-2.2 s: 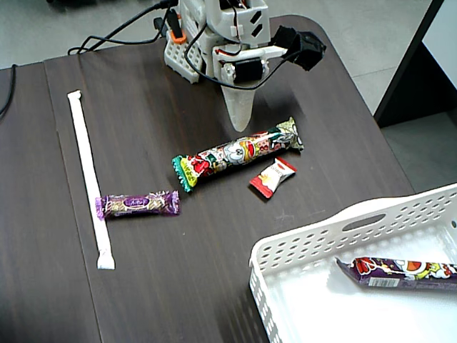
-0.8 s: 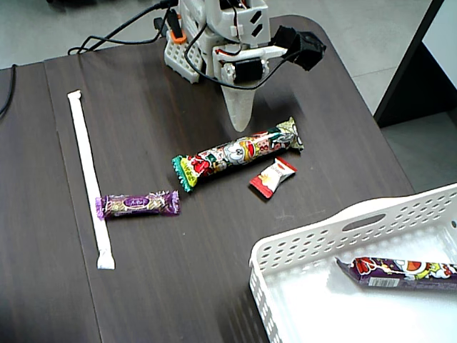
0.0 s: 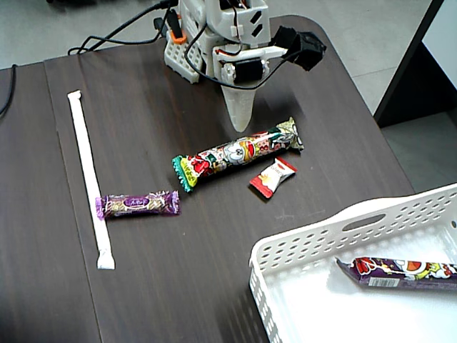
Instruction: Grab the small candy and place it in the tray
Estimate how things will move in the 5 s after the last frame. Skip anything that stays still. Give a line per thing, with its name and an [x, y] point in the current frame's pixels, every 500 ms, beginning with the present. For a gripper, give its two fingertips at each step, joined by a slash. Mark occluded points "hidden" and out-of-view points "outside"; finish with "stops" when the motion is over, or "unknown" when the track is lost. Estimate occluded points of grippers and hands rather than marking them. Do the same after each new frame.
white robot gripper: [239, 126]/[241, 130] [239, 128]/[241, 132] [240, 127]/[242, 131] [243, 120]/[245, 124] [257, 132]/[260, 135] [274, 171]/[278, 175] [269, 170]/[284, 184] [264, 166]/[288, 190] [264, 171]/[289, 197] [265, 174]/[291, 200] [262, 175]/[293, 196]

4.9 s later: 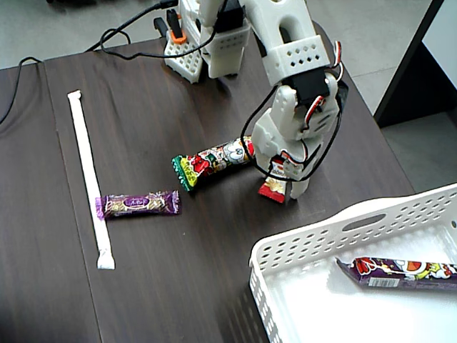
white robot gripper: [263, 176]/[294, 198] [259, 173]/[291, 190] [260, 180]/[291, 200] [261, 180]/[285, 196] [265, 179]/[278, 188] [274, 182]/[287, 193] [277, 180]/[299, 196] [275, 175]/[307, 200] [270, 176]/[306, 205] [266, 179]/[302, 206] [261, 177]/[297, 200]

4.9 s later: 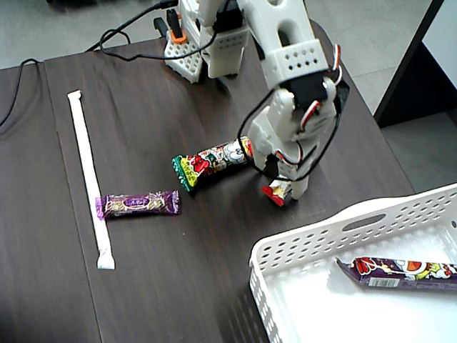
small red and white candy: [283, 187] [281, 187] [281, 186] [284, 183] [309, 174] [352, 193] [394, 233] [390, 250] stops
white robot gripper: [261, 176]/[296, 198] [265, 180]/[300, 207] [270, 181]/[291, 198] [271, 180]/[288, 193] [298, 173]/[317, 185] [341, 191]/[360, 204] [382, 230]/[402, 244] [392, 222]/[420, 242] [389, 223]/[415, 244] [359, 166]/[366, 171] [309, 144]/[316, 149]

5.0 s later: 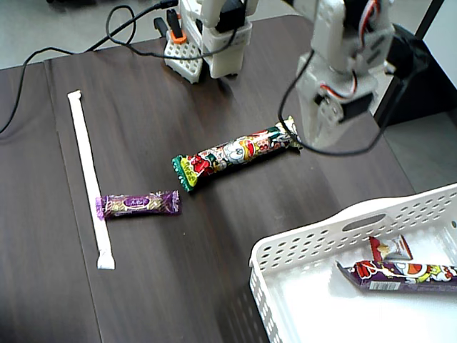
white robot gripper: [309, 144]/[316, 149] [270, 127]/[276, 132] [248, 119]/[252, 123] [247, 123]/[251, 126] [244, 128]/[247, 131] stops

